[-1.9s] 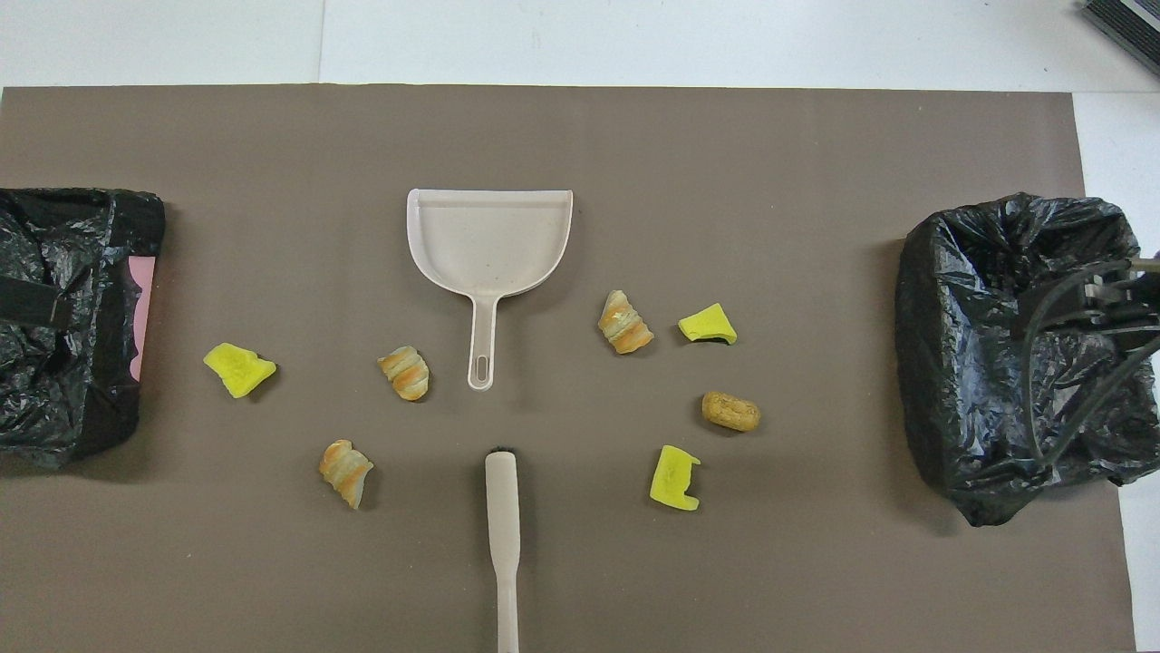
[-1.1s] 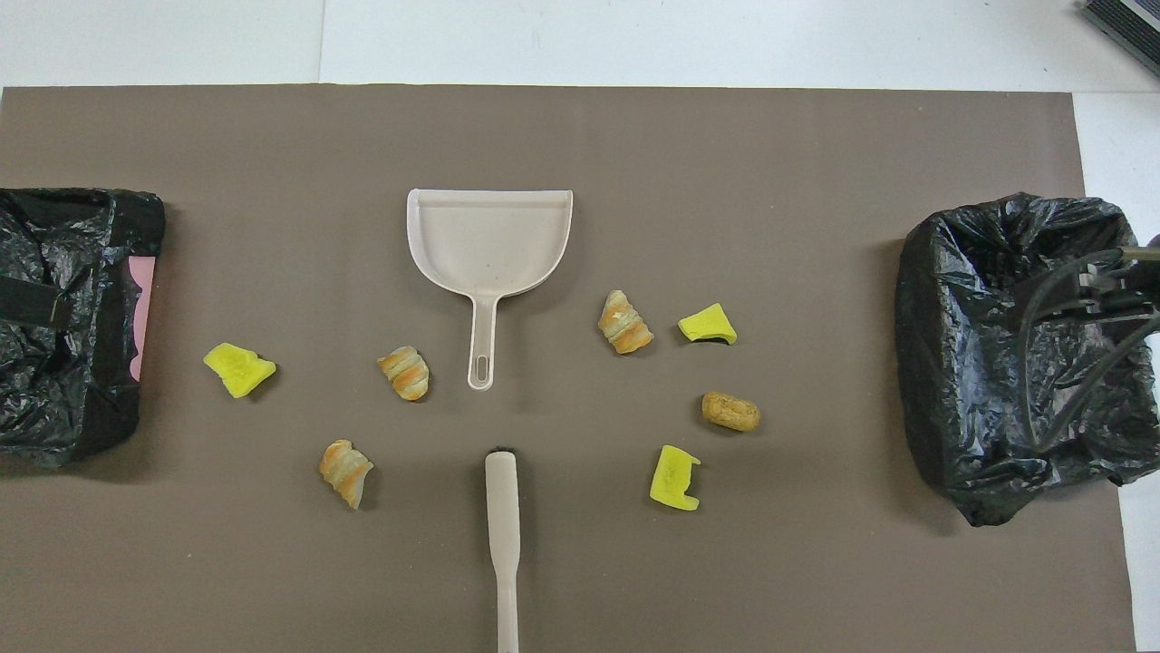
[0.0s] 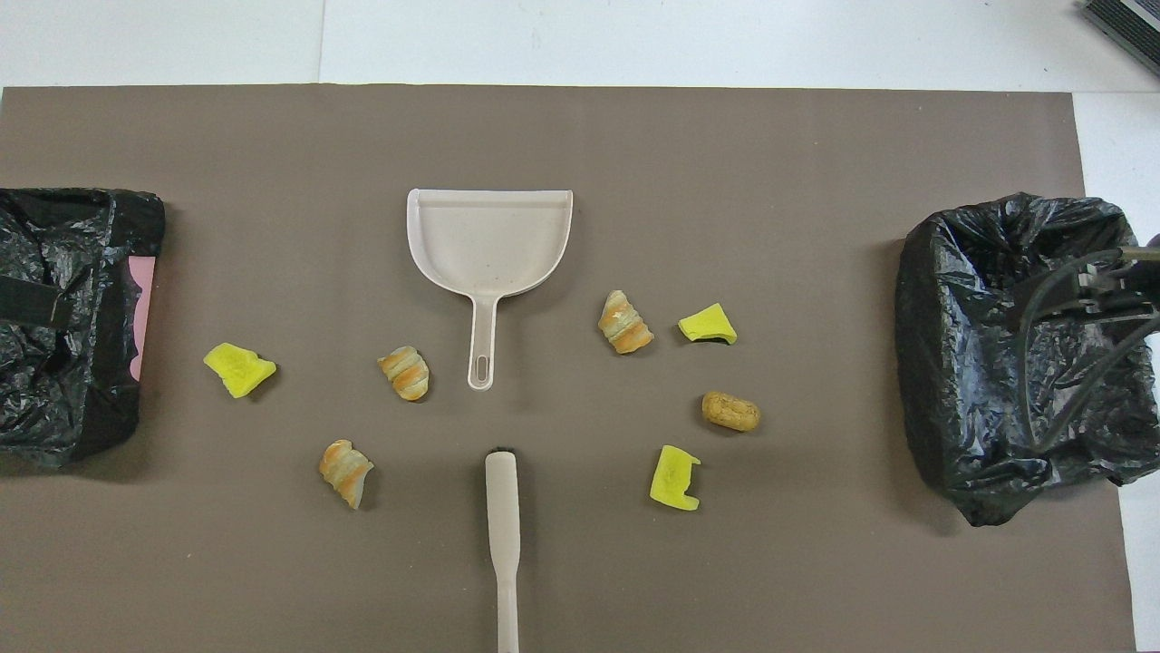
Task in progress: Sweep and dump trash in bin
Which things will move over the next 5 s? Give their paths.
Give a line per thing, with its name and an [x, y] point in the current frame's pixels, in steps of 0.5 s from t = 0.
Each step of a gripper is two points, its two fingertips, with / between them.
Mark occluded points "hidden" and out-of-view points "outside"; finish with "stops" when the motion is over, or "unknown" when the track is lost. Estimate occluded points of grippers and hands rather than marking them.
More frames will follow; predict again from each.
beige hand brush: [504, 553] [504, 553] [504, 553] [504, 553] [504, 553] [504, 553] [504, 553] [512, 553] [509, 549] [470, 551] [355, 519]
robot's left gripper: [53, 314]/outside [54, 315]/outside [66, 333]/outside [251, 447]/[150, 428] [458, 520]/[375, 511] [529, 599]/[456, 588] [540, 635]/[472, 626] [527, 633]/[483, 627] [504, 633]/[484, 631] [454, 625]/[432, 626] [357, 584]/[334, 590]
robot's right gripper: [1117, 326]/[1014, 320] [1111, 330]/[1009, 324] [1010, 312]/[916, 317] [874, 281]/[794, 283] [722, 293]/[649, 289] [600, 314]/[533, 297] [523, 327]/[459, 306] [514, 340]/[465, 326] [507, 341]/[471, 331] [495, 341]/[471, 338] [526, 316]/[502, 318]

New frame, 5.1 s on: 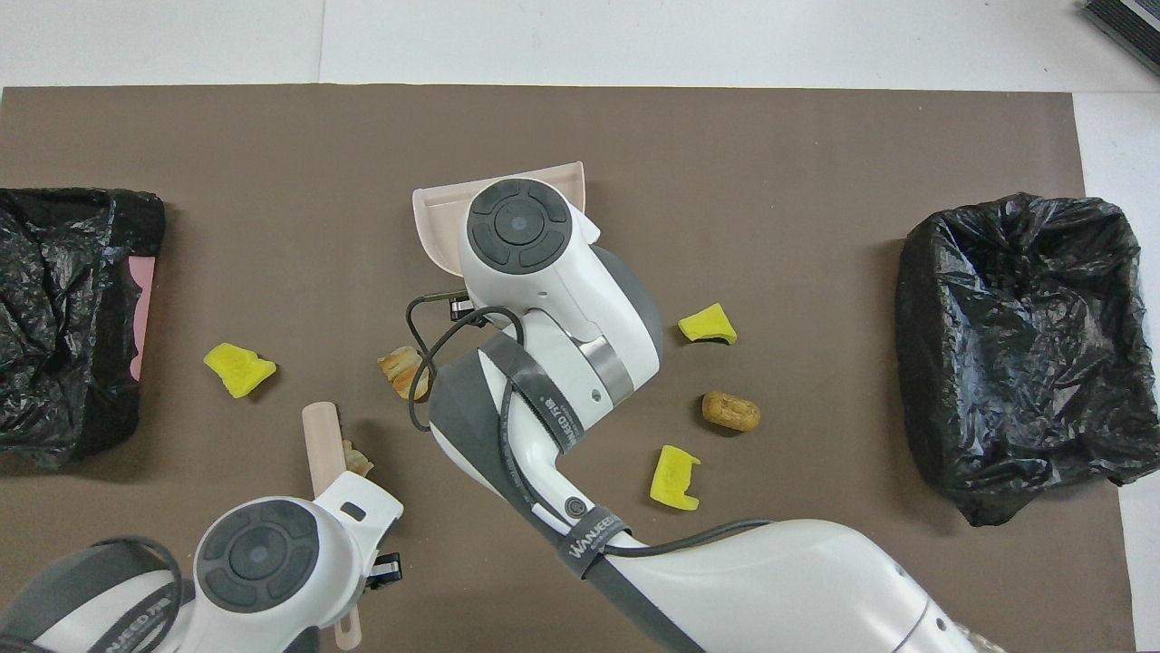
beige dustpan: [509, 243] [518, 255] [529, 289] [528, 354] [516, 388] [513, 390] [513, 394] [509, 419] [504, 438] [508, 435] [511, 429]
beige hand brush: [333, 513] [286, 496] [192, 464] [185, 454] [258, 440] [330, 436] [410, 466] [353, 501] [306, 529] [349, 505] [430, 484]
yellow sponge piece: [237, 368] [237, 368] [237, 368] [237, 368] [297, 372] [369, 373] [463, 404] [486, 437] [484, 458] [484, 453] [486, 446]
striped croissant piece: [404, 372] [404, 372] [404, 372] [404, 372] [404, 372] [422, 376] [503, 390] [522, 411] [517, 428] stops
striped croissant piece: [344, 472] [344, 472] [344, 472] [344, 472] [344, 472] hidden hidden hidden [347, 470] [371, 460] [452, 433]
robot's left gripper: [340, 574]/[317, 581] [246, 533]/[223, 545] [219, 513]/[198, 523] [237, 508]/[215, 514] [307, 498]/[286, 498] [399, 518]/[380, 515] [445, 536]/[424, 534] [365, 570]/[342, 576] [332, 592]/[309, 602] [385, 561]/[365, 570] [472, 545]/[452, 551]
robot's right gripper: [535, 312]/[510, 316] [598, 305]/[579, 321] [617, 350]/[609, 372] [612, 388]/[609, 411] [612, 384]/[610, 407] [611, 384]/[609, 407] [612, 385]/[610, 408] [605, 389]/[608, 412] [599, 404]/[603, 427] stops

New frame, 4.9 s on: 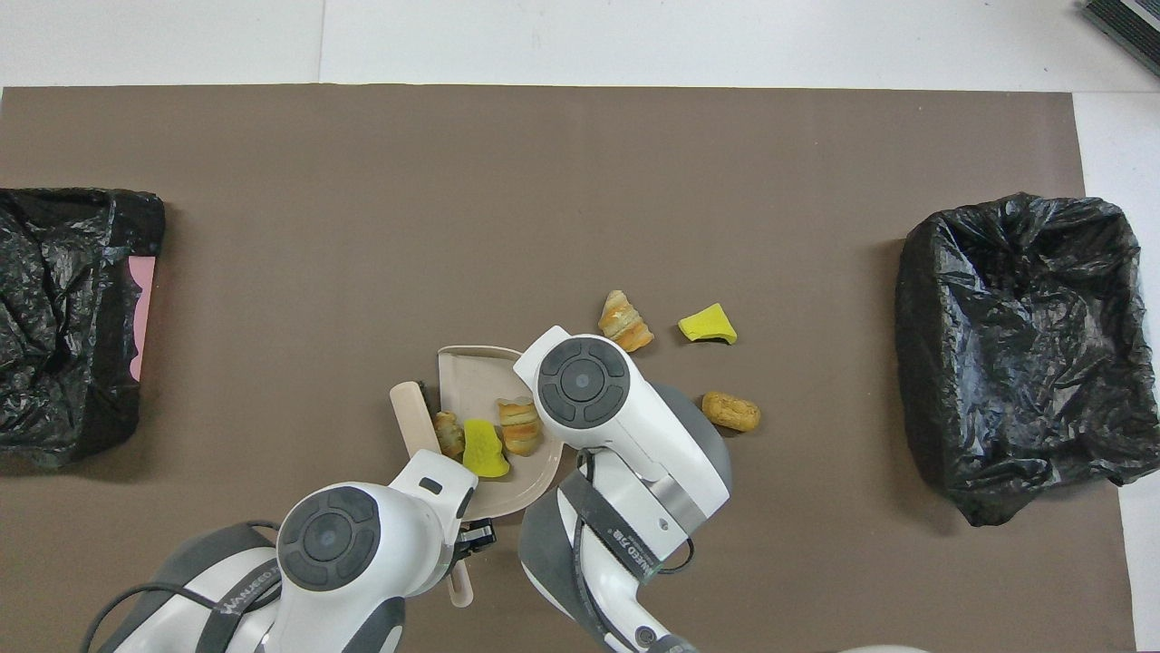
beige dustpan: [509, 432] [523, 410] [540, 392] [595, 369] [710, 340] [837, 329] [975, 335] [1096, 359] [1124, 349] [1126, 363] [1139, 371]
beige hand brush: [430, 486] [435, 468] [431, 454] [441, 477] [481, 531] [499, 560] [512, 578] stops
yellow sponge piece: [482, 448] [515, 433] [545, 419] [602, 397] [717, 370] [842, 359] [980, 366] [1107, 391] [1127, 381] [1070, 401] [1043, 410]
striped croissant piece: [518, 426] [542, 405] [566, 387] [620, 364] [730, 335] [850, 322] [988, 329] [1117, 354] [1138, 341] [1077, 349] [1024, 350]
striped croissant piece: [448, 435] [478, 421] [506, 407] [560, 386] [671, 361] [795, 351] [931, 358] [1054, 381] [1071, 368] [1009, 376] [984, 365]
robot's left gripper: [464, 545]/[445, 551] [495, 528]/[475, 534] [451, 511]/[430, 518] [487, 573]/[466, 578] [531, 649]/[511, 651] outside [552, 626]/[497, 636] [507, 471]/[430, 475] [363, 347]/[272, 345] [151, 301]/[41, 290] [60, 315]/outside
robot's right gripper: [603, 411]/[603, 435] [606, 410]/[604, 433] [661, 376]/[659, 400] [758, 333]/[760, 358] [876, 307]/[880, 333] [999, 306]/[1004, 331] [1133, 324]/[1139, 350] outside outside outside outside

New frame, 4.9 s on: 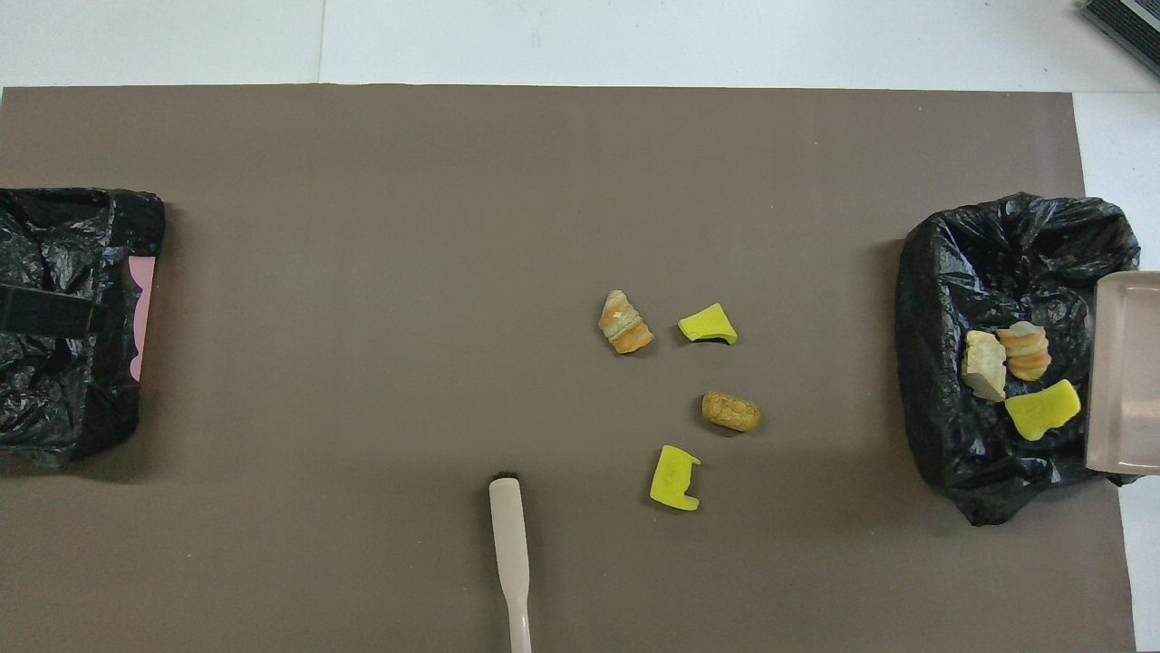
beige dustpan: [1149, 374] [1069, 350] [967, 320] [914, 296] [777, 265] [597, 262] [517, 269] [494, 267] stops
robot's left gripper: [67, 315]/outside [50, 312]/outside [55, 330]/outside [56, 331]/outside [53, 335]/outside [14, 353]/outside [17, 353]/outside [10, 355]/outside [46, 353]/outside [243, 328]/[147, 299] [389, 318]/[308, 297]
robot's right gripper: outside outside [1106, 332]/[1101, 360] [957, 323]/[941, 343] [793, 325]/[770, 337] [617, 358]/[592, 359] [507, 354]/[483, 352] [510, 349]/[449, 344] [553, 420]/[478, 423] [543, 529]/[469, 538] [557, 624]/[494, 632]

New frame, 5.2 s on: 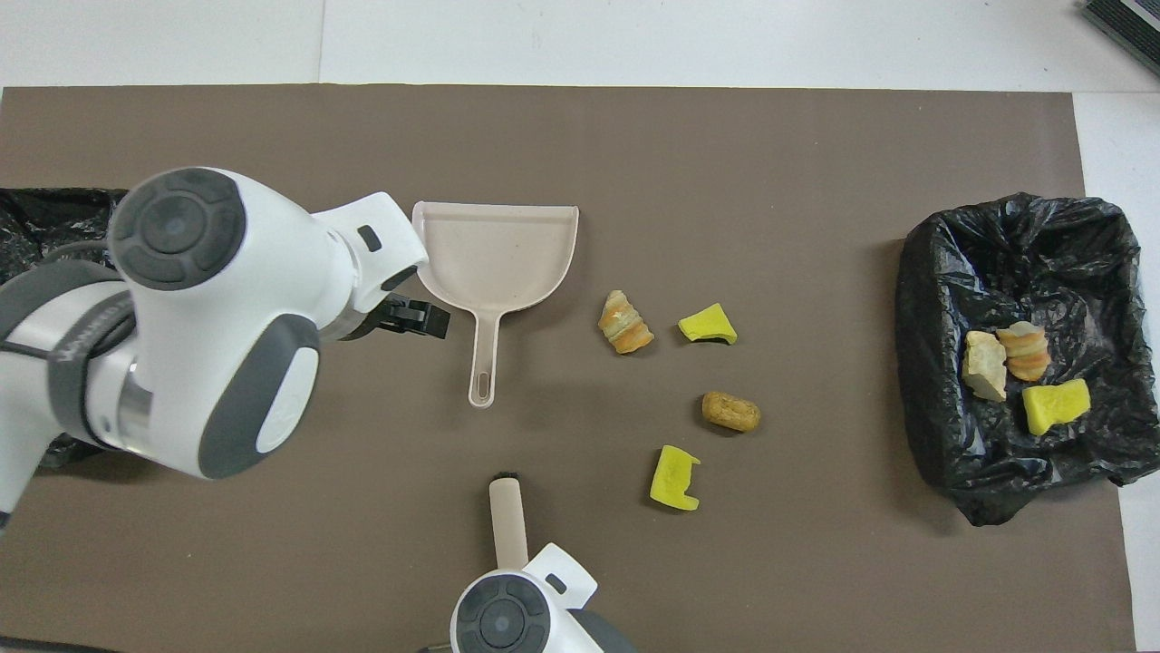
beige dustpan: [493, 267] [493, 267] [493, 267] [493, 267] [499, 265] [497, 272] [471, 297] [454, 334] [466, 359] [478, 374] [482, 377]
beige hand brush: [513, 577] [518, 574] [542, 557] [583, 516] hidden hidden [741, 444] [715, 417] [691, 394] [578, 395] [528, 403]
striped croissant piece: [623, 323] [623, 323] [623, 323] [623, 323] [623, 323] [623, 323] [623, 323] [623, 323] [622, 323] [529, 334] [465, 359]
yellow sponge wedge: [707, 325] [707, 325] [707, 325] [707, 325] [707, 325] [707, 325] [707, 325] [684, 313] [664, 303] [551, 305] [496, 330]
small brown bread roll: [730, 412] [730, 412] [730, 412] [730, 412] hidden [730, 412] [721, 406] [681, 385] [655, 372] [553, 383] [473, 417]
robot's left gripper: [425, 321]/[347, 304] [499, 330]/[430, 320] [507, 352]/[440, 343] [508, 362]/[457, 354] [489, 358]/[467, 355] [438, 373]/[417, 363] [372, 380]/[356, 362] [343, 395]/[335, 373] [363, 409]/[357, 386] [371, 419]/[365, 397] [372, 421]/[367, 399]
robot's right gripper: [556, 639]/[497, 645] outside [542, 632]/[522, 630] [598, 578]/[577, 571] [698, 550]/[678, 541] [748, 541]/[729, 531] [730, 517]/[711, 509] [698, 472]/[679, 468] [679, 455]/[660, 453] [592, 460]/[573, 461] [543, 480]/[524, 482]

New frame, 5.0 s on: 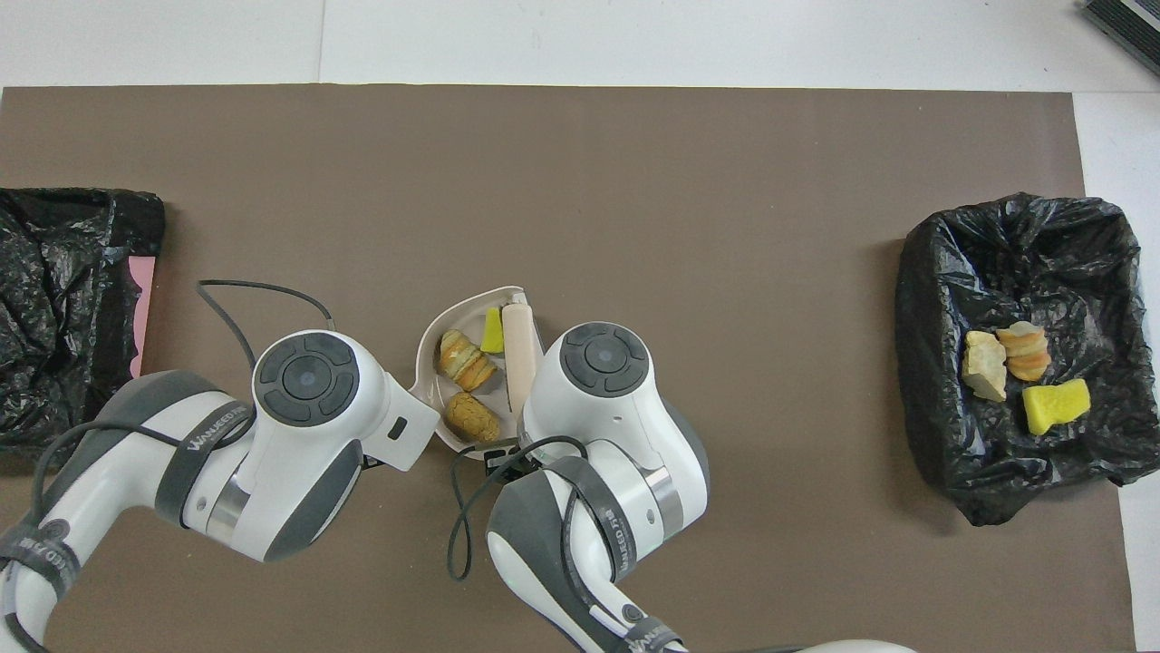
beige dustpan: [482, 377] [482, 377] [482, 377] [483, 378] [484, 379] [484, 379] [484, 379] [484, 379] [484, 379] [479, 373] [383, 340]
beige hand brush: [527, 403] [574, 424] [620, 445] [635, 472] [656, 525] [640, 512] [616, 473] [592, 451] [594, 466] [607, 474] [582, 503]
striped croissant piece: [464, 359] [465, 359] [466, 359] [466, 360] [466, 361] [466, 361] [466, 361] [466, 361] [466, 361] [461, 355] [367, 316]
yellow sponge wedge: [495, 330] [500, 330] [505, 330] [506, 331] [506, 332] [506, 332] [506, 332] [506, 332] [503, 329] [499, 324] [409, 287]
small brown bread roll: [471, 417] [471, 417] [471, 417] [471, 418] [471, 419] [471, 419] [471, 419] [471, 419] [471, 419] [467, 411] [367, 379]
notched yellow sponge piece: hidden hidden hidden hidden [671, 463] [638, 433] [592, 394] [547, 370] [531, 376] [528, 371] [436, 345]
robot's left gripper: [372, 421]/[367, 399] [372, 421]/[367, 399] [372, 421]/[367, 398] [373, 421]/[367, 399] [373, 422]/[367, 399] [373, 422]/[367, 399] [373, 422]/[368, 399] [373, 421]/[368, 399] [372, 420]/[367, 397] [360, 408]/[355, 385] [235, 362]/[231, 337]
robot's right gripper: [543, 480]/[524, 483] [602, 508]/[581, 509] [669, 564]/[647, 560] [706, 623]/[686, 614] [660, 637]/[641, 627] [618, 570]/[599, 562] [611, 527]/[592, 527] [581, 522]/[562, 526] [623, 548]/[603, 553] [637, 562]/[615, 566] [603, 593]/[581, 596]

